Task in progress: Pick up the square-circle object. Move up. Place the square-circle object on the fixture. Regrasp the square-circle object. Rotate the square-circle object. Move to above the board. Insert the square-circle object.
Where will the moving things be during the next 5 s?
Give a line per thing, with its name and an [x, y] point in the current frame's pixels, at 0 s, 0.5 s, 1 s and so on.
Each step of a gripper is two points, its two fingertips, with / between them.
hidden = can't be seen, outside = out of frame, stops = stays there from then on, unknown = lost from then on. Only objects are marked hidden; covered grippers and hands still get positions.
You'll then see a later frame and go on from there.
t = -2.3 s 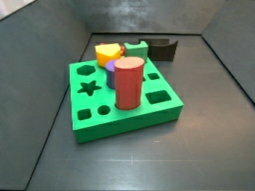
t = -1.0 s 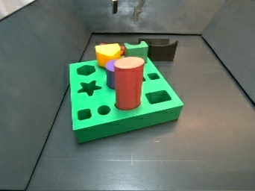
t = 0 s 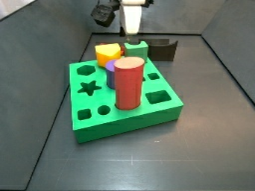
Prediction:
red two-pronged square-circle block: [111, 49] [111, 49] [111, 49] [110, 49] [110, 49] [111, 49] [111, 43] [110, 33] [110, 18] [108, 0] [122, 2]
gripper: [128, 47]/[124, 38] [125, 47]/[126, 38] [117, 51]/[124, 42] [113, 61]/[121, 51] [115, 58]/[118, 54] [117, 57]/[120, 52] [117, 51]/[120, 46] [117, 40]/[120, 35] [117, 23]/[120, 19] [116, 5]/[120, 2] [131, 7]/[130, 4]

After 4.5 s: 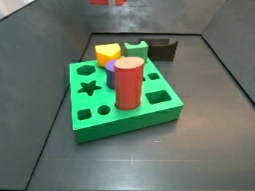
red two-pronged square-circle block: [108, 0] [122, 2] [132, 4] [135, 4] [146, 1] [156, 0] [160, 1] [160, 7] [158, 28] [158, 42] [158, 44]
gripper: [116, 5]/[120, 2] [131, 7]/[130, 4] [145, 8]/[139, 5] [147, 7]/[138, 5] [157, 2]/[145, 3] [166, 1]/[154, 3] [166, 2]/[154, 3] [164, 16]/[152, 16] [162, 37]/[151, 36] [162, 48]/[152, 48] [169, 47]/[147, 46]

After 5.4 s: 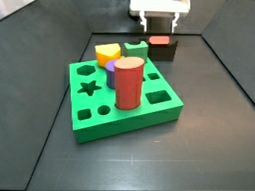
gripper: [172, 34]/[148, 33] [175, 19]/[150, 18] [182, 2]/outside [182, 3]/outside [181, 2]/outside outside outside outside [172, 19]/[146, 19] [169, 36]/[145, 36] [161, 44]/[151, 44]

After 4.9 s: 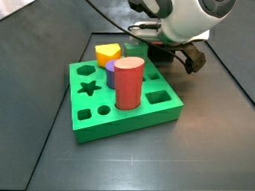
red two-pronged square-circle block: [157, 44] [149, 31] [136, 9] [123, 0] hidden [123, 0] [117, 0] [114, 0] [113, 0] stops
gripper: [163, 44]/[150, 44] [155, 35]/[145, 35] [144, 16]/[133, 16] outside outside outside outside outside outside outside outside

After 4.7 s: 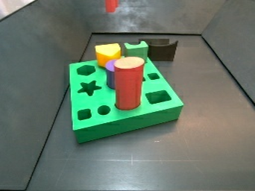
red two-pronged square-circle block: [112, 0] [112, 0] [112, 0] [112, 0] [112, 5] [111, 11] [112, 25] [113, 43] stops
gripper: outside outside outside outside outside [106, 3]/[119, 3] [107, 25]/[119, 25] [108, 41]/[119, 41] [102, 34]/[127, 34] [100, 20]/[126, 20] [101, 23]/[125, 19]

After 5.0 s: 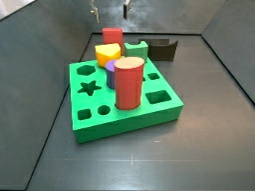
red two-pronged square-circle block: [113, 44] [113, 44] [113, 44] [113, 44] [113, 44] [113, 44] [113, 44] [113, 44] [113, 44] [113, 44] [111, 38]
gripper: [101, 23]/[125, 19] [103, 24]/[123, 18] [107, 25]/[119, 17] [111, 25]/[115, 17] [116, 25]/[111, 17] [120, 25]/[107, 17] [124, 23]/[103, 18] [126, 22]/[101, 20] [126, 21]/[100, 21] [125, 36]/[101, 36] [119, 42]/[108, 42]

